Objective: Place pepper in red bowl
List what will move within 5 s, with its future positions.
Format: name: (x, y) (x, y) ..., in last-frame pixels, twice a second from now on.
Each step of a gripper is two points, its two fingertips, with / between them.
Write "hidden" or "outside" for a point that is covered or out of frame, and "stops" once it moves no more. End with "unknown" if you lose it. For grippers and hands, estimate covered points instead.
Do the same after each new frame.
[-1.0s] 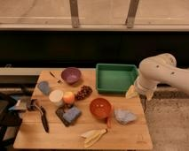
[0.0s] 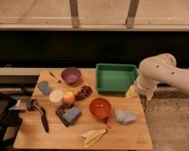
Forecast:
red bowl: (100, 108) (100, 108) (100, 108) (100, 108) (100, 108) (100, 108) (100, 108) (100, 108) (100, 108) (100, 108) (101, 100)
robot's right gripper: (129, 97)/(149, 98) (129, 97)/(149, 98) (129, 97)/(149, 98) (126, 99)/(146, 99) (121, 112)/(141, 112) (115, 123)/(134, 122) (111, 127)/(130, 124) (108, 127)/(127, 124) (103, 127)/(121, 124) (100, 124)/(116, 121) (99, 123)/(115, 120)

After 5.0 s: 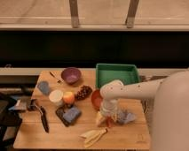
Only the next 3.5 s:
red chili pepper: (110, 118) (110, 118) (109, 119) (114, 113) (115, 105) (105, 103) (101, 101) (99, 100)
red bowl: (101, 100) (100, 100) (98, 99) stops
robot's right gripper: (99, 123)/(115, 120) (104, 122)/(110, 121) (107, 120)/(109, 120) (115, 113)/(116, 113) (116, 106)/(117, 106) (102, 103)/(109, 101) (93, 104)/(109, 99) (93, 103)/(108, 98)

